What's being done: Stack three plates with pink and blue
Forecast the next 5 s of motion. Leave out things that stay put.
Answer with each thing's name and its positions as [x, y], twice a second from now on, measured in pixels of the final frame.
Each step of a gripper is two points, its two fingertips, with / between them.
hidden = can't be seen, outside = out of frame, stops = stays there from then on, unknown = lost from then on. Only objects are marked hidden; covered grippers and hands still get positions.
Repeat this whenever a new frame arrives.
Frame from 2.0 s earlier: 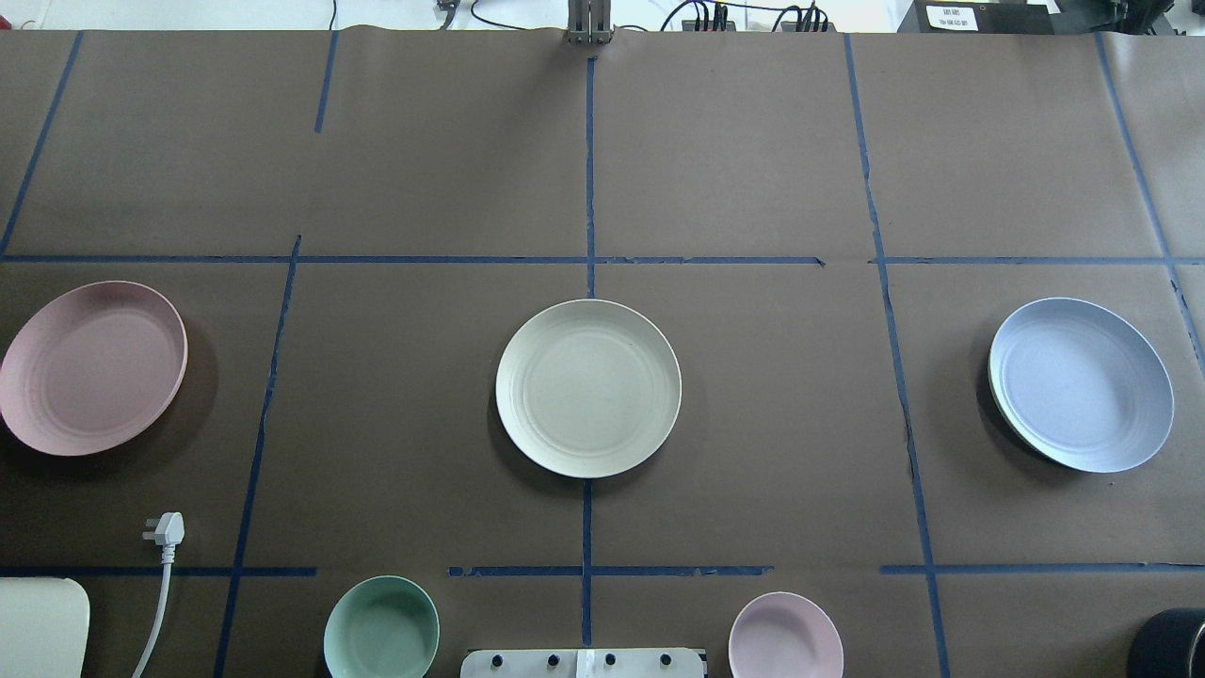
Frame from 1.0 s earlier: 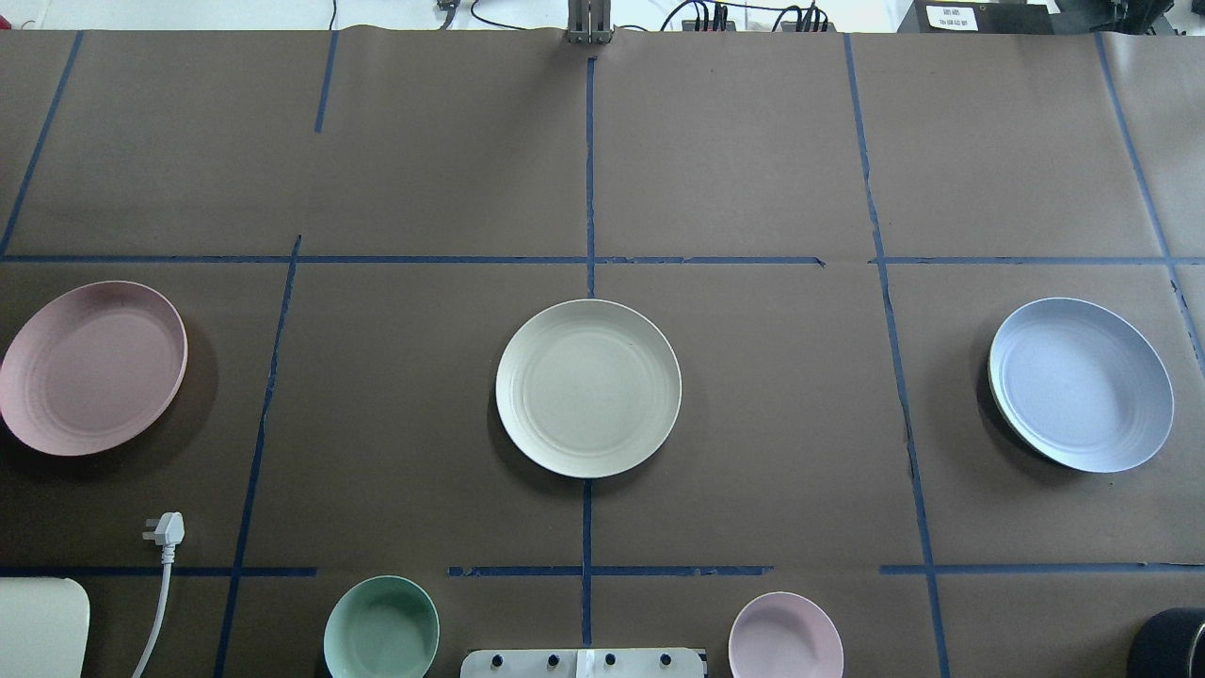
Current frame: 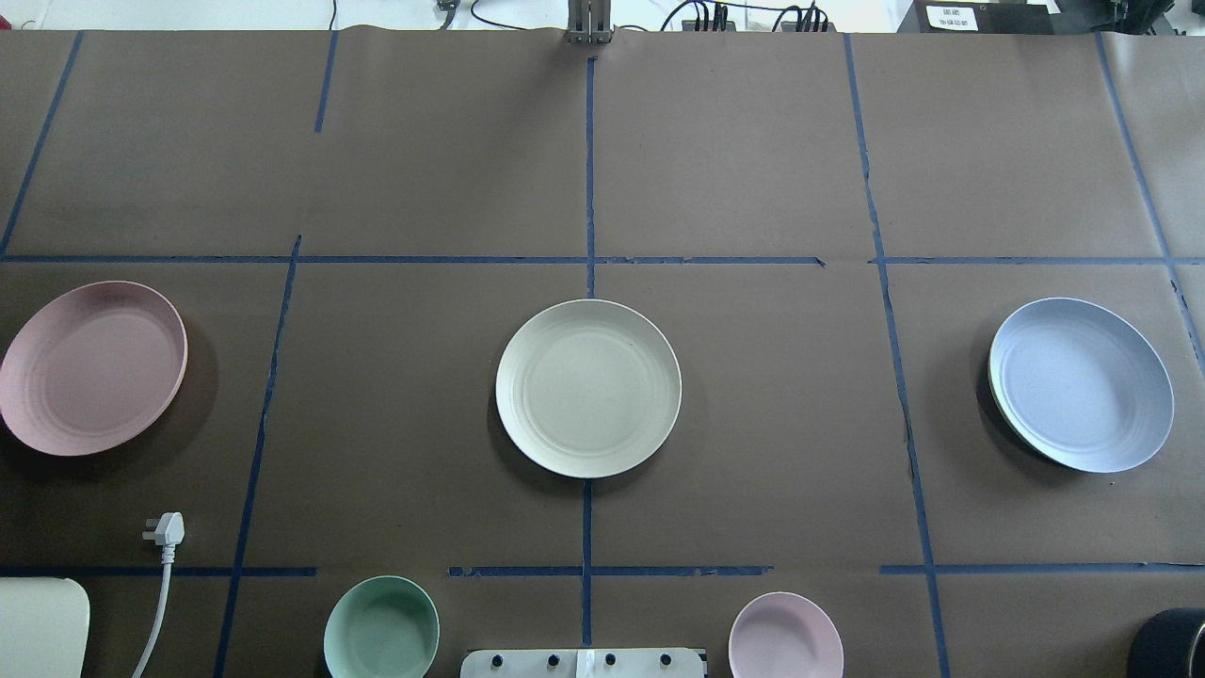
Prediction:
pink plate: [92, 367] [92, 367] [92, 367] [109, 369] [136, 369] [268, 324] [462, 336] [562, 368] [591, 384] stops
robot's left gripper: outside outside outside/[21, 379] outside/[22, 385] [34, 378]/[40, 377] [164, 326]/[168, 324] [385, 354]/[389, 352] [478, 382]/[482, 381] [501, 395]/[506, 394] [476, 387]/[512, 377] [318, 304]/[381, 303]

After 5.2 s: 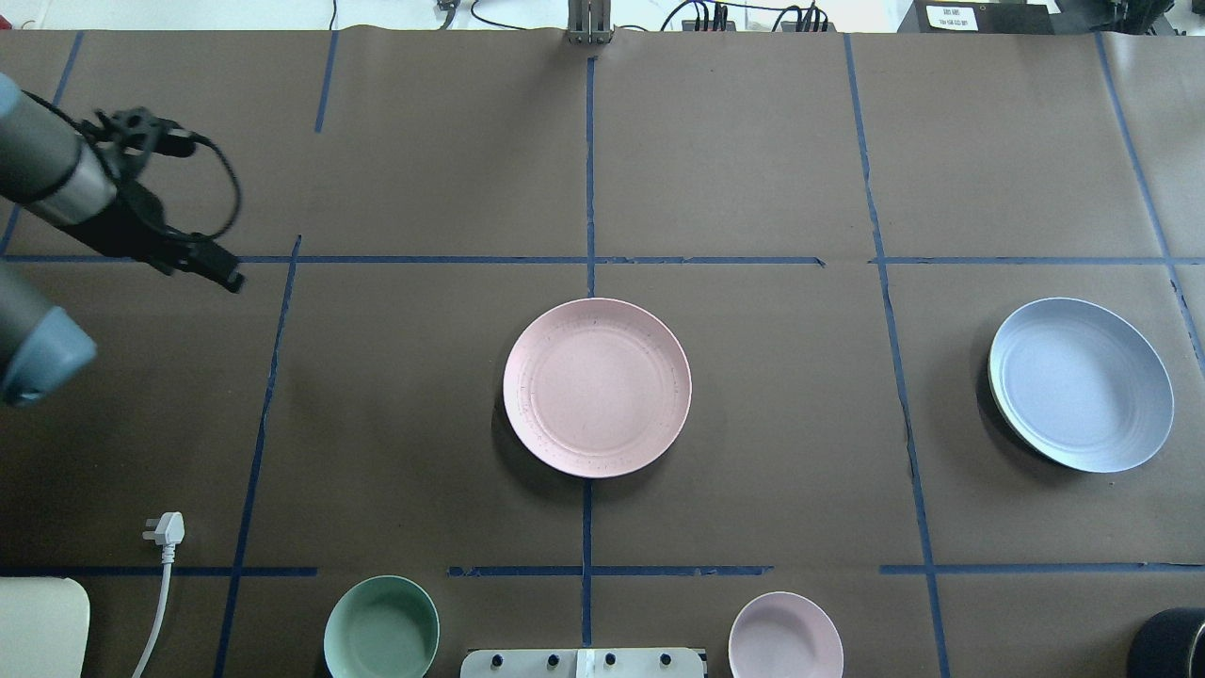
blue plate: [1081, 384] [1081, 384] [1081, 384] [1081, 384] [1081, 384] [1078, 387] [1071, 393] [1049, 379] [920, 307] [785, 284] [694, 333]
robot's left gripper: [185, 273]/[249, 287] outside outside outside stops
robot's right gripper: outside outside outside [1117, 337]/[1173, 342] [1108, 370]/[1158, 376] [1099, 387]/[1139, 391] [1108, 393]/[1118, 394] [1100, 386]/[1103, 386] [994, 300]/[997, 302] [833, 269]/[836, 271] [716, 328]/[720, 329]

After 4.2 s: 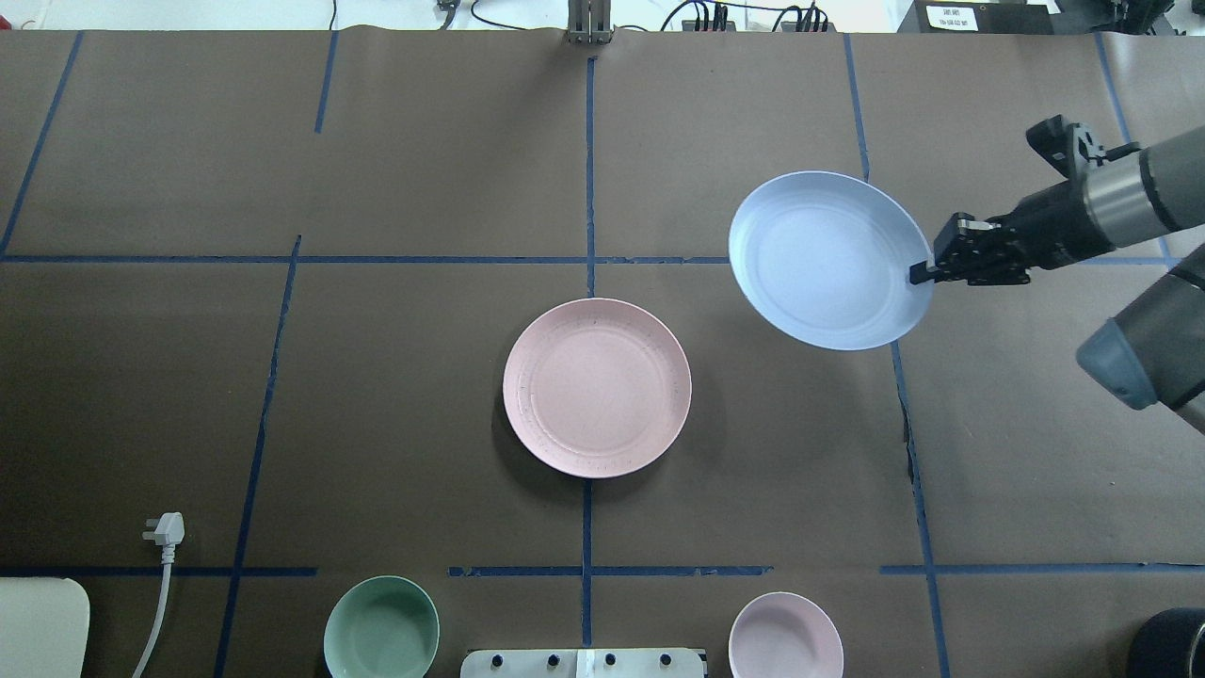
blue plate: [830, 260] [739, 309] [649, 357] [599, 386] stops
robot's right gripper: [906, 276]/[909, 278] [770, 286]/[774, 288] [683, 364]/[687, 365] [670, 386]/[679, 388] [697, 320]/[747, 335] [872, 207]/[941, 212] [1137, 233]/[1199, 222] outside outside stops

